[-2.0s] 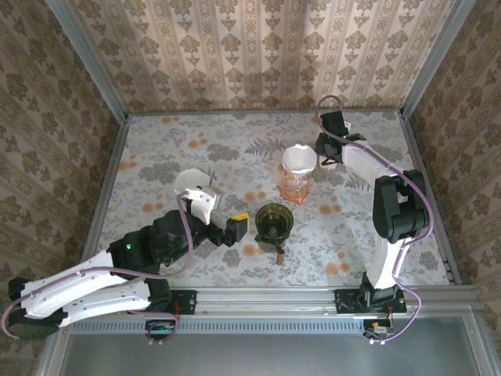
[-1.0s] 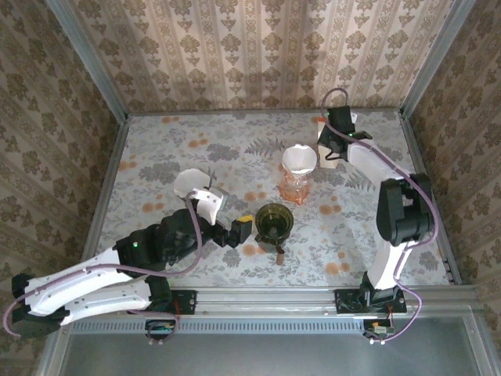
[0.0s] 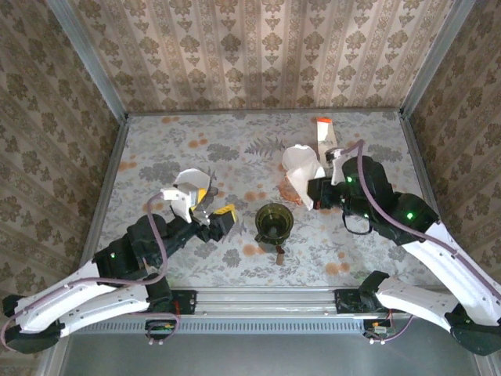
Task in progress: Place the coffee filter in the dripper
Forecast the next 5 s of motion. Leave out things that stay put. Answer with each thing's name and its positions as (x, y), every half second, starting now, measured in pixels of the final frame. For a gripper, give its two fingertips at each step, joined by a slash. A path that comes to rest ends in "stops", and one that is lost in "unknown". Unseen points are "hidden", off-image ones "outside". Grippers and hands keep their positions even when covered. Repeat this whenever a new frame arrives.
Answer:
paper coffee filter: (305, 181) (294, 210) (288, 216) (282, 221) (278, 222) (279, 222) (275, 220) (271, 219) stops
robot's left gripper: (206, 191)/(232, 206) (212, 192)/(235, 207) (208, 194)/(230, 207) (208, 196)/(229, 210) (213, 200)/(233, 213) (221, 206)/(237, 216) (234, 208)/(249, 217) (246, 207)/(257, 214) (243, 206)/(257, 214) (244, 208)/(257, 215) (245, 214)/(255, 219)
robot's right gripper: (308, 184)/(308, 184) (291, 210)/(292, 210) (277, 213)/(278, 213) (271, 215)/(272, 215) (269, 219)/(270, 219) (261, 217)/(275, 212) (274, 214)/(293, 208) (282, 213)/(290, 210) (283, 211)/(284, 211) stops

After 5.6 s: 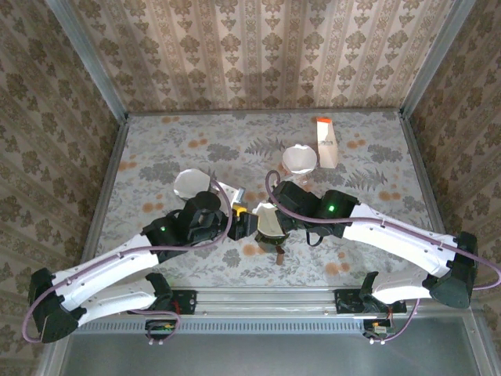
robot's right gripper: (287, 211)/(287, 211) (286, 211)/(287, 211) (279, 213)/(298, 205) (275, 216)/(294, 209) (272, 221)/(291, 213) stops

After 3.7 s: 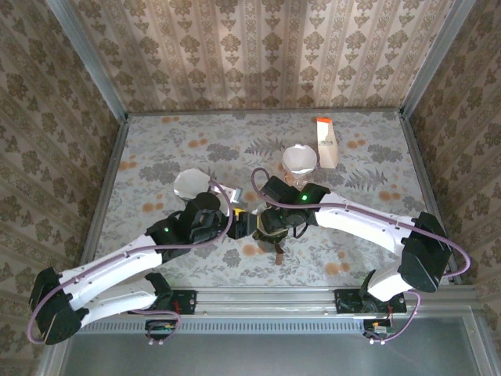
robot's right gripper: (270, 222)/(288, 215) (270, 222)/(288, 215) (270, 222)/(288, 216) (270, 221)/(289, 214) (277, 215)/(297, 209) (284, 217)/(301, 212) (277, 209)/(296, 203) (275, 204)/(293, 197) (269, 205)/(287, 196) stops

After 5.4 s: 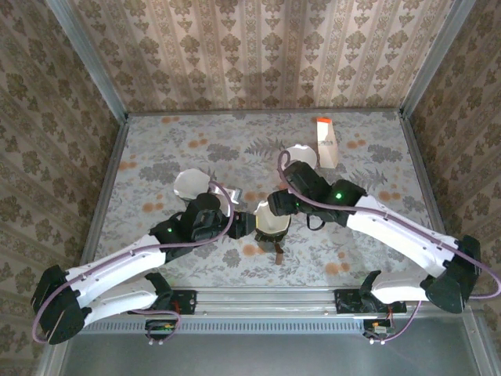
grey dripper with white filter on glass stand: (196, 192) (196, 192) (196, 192) (196, 192) (196, 192) (196, 192) (196, 192) (200, 192) (211, 192) (222, 192) (228, 193)
robot's left gripper: (248, 216)/(257, 219) (248, 217)/(257, 219) (246, 216)/(258, 219) (245, 215)/(258, 219) (208, 193)/(222, 195) (148, 186)/(158, 180) (163, 205)/(163, 205) (172, 208)/(172, 208) (187, 203)/(187, 203) (208, 197)/(208, 197) (212, 196)/(212, 196)
robot's right gripper: (274, 200)/(295, 194) (285, 215)/(304, 210) (283, 211)/(304, 205) (283, 211)/(304, 205) (284, 206)/(306, 200) (288, 206)/(309, 200) (296, 205)/(317, 198) (300, 202)/(322, 195) (308, 200)/(330, 194) (312, 200)/(334, 194) (314, 202)/(337, 196)

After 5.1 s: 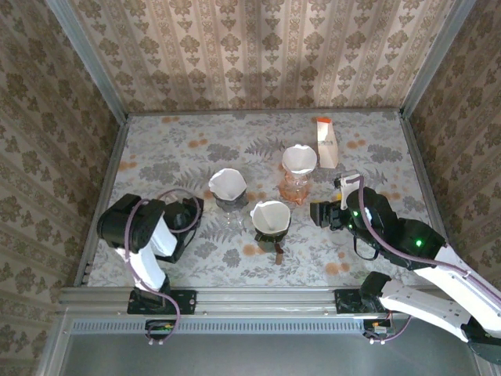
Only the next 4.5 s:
robot's left gripper: (201, 199)/(202, 199) (178, 176)/(178, 176) (146, 179)/(173, 169) (150, 183)/(178, 180) (147, 184)/(174, 182) (146, 181)/(173, 178) stops
robot's right gripper: (314, 202)/(337, 196) (315, 201)/(338, 195) (318, 199)/(350, 193) (321, 196)/(354, 191) (327, 194)/(361, 191) (353, 180)/(385, 186) (349, 177)/(378, 181) (348, 168)/(376, 171) (342, 170)/(370, 173) (338, 171)/(366, 173)

